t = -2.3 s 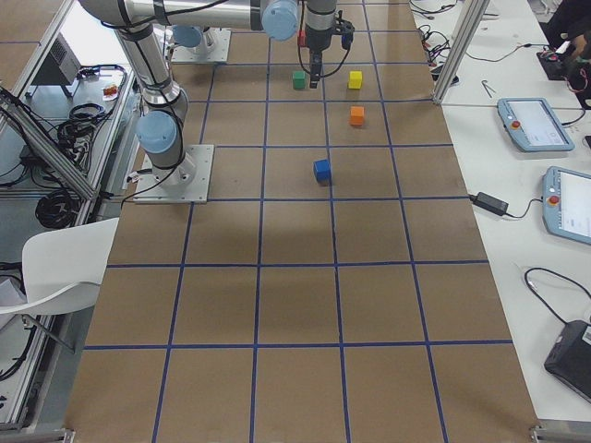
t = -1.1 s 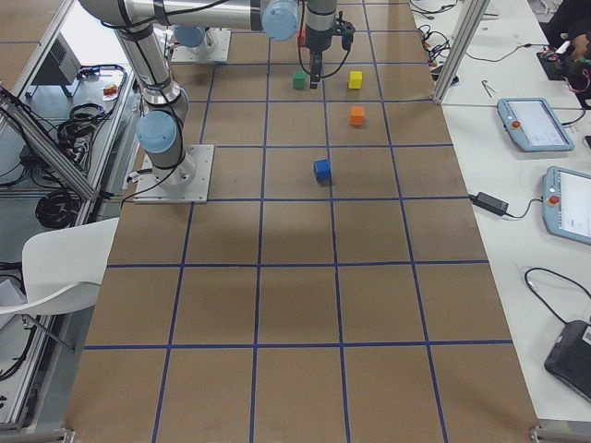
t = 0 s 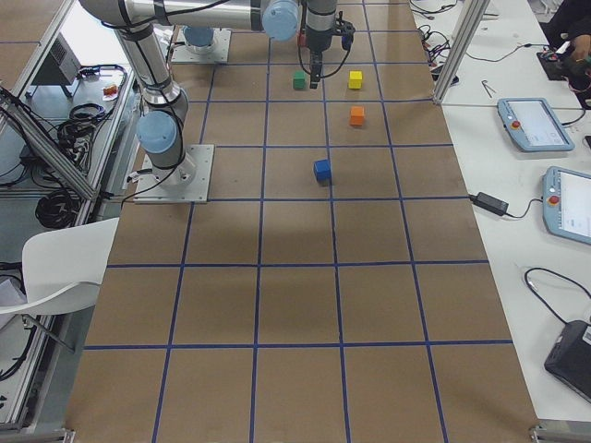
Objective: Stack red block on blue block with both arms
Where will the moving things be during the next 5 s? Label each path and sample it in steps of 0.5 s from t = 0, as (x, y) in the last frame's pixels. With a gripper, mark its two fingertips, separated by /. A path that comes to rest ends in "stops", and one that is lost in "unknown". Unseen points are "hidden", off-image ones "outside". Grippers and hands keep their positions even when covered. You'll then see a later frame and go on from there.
red block: (305, 39) (305, 38) (306, 38) hidden hidden (334, 60) (333, 75) (331, 87) (330, 91) (329, 94) (328, 97)
robot's left gripper: (305, 23)/(302, 34) (305, 31)/(302, 43) (305, 36)/(303, 43) (315, 33)/(313, 40) (328, 41)/(329, 48) (337, 60)/(338, 67) (336, 74)/(338, 82) (333, 87)/(334, 94) (331, 88)/(332, 97) (340, 44)/(340, 55) outside/(321, 9)

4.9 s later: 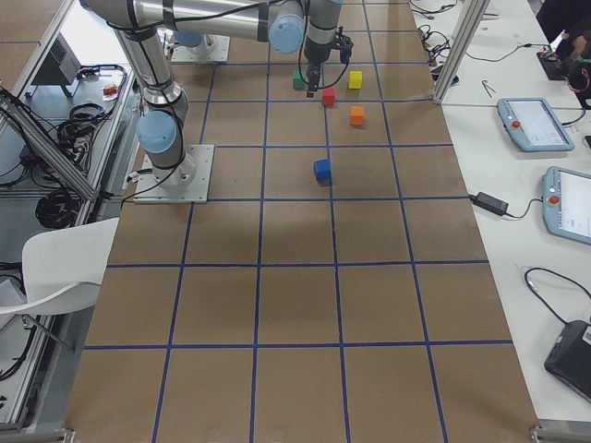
robot's left gripper: (327, 4)/(326, 15) outside stops
robot's right gripper: (310, 78)/(310, 96) (312, 79)/(312, 98) (318, 70)/(321, 89) (320, 72)/(322, 89) (321, 76)/(320, 92) (319, 80)/(318, 95) (323, 83)/(320, 99) (324, 87)/(321, 102) (325, 90)/(324, 102) (326, 89)/(325, 98) (324, 86)/(322, 95)

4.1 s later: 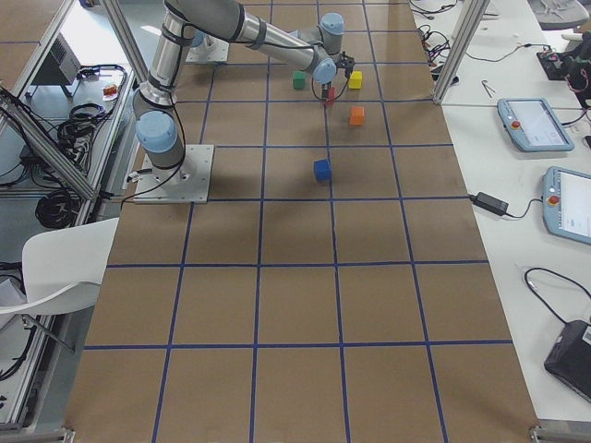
red block: (328, 97) (325, 97) (322, 98) (321, 103) (321, 122) (322, 140) (322, 155) stops
robot's right gripper: (325, 91)/(324, 101) (326, 88)/(325, 97) (322, 87)/(320, 96) (316, 95)/(316, 104) (314, 115)/(316, 126) (318, 139)/(321, 151) (318, 151)/(322, 163) (322, 150)/(325, 162) (319, 152)/(322, 164) stops

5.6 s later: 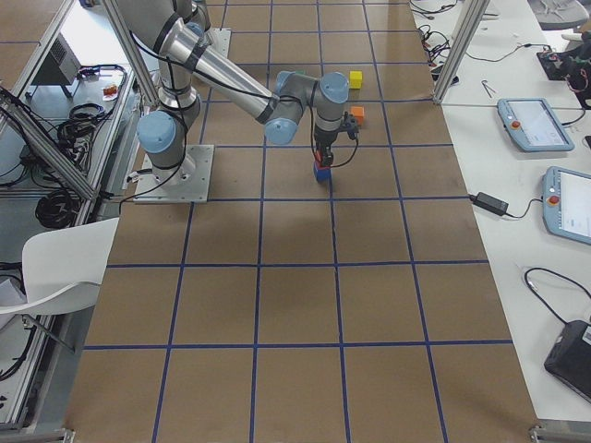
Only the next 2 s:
robot's right gripper: (319, 154)/(323, 166) (319, 149)/(325, 169) (320, 133)/(327, 154) (325, 104)/(331, 124) (321, 83)/(325, 102)

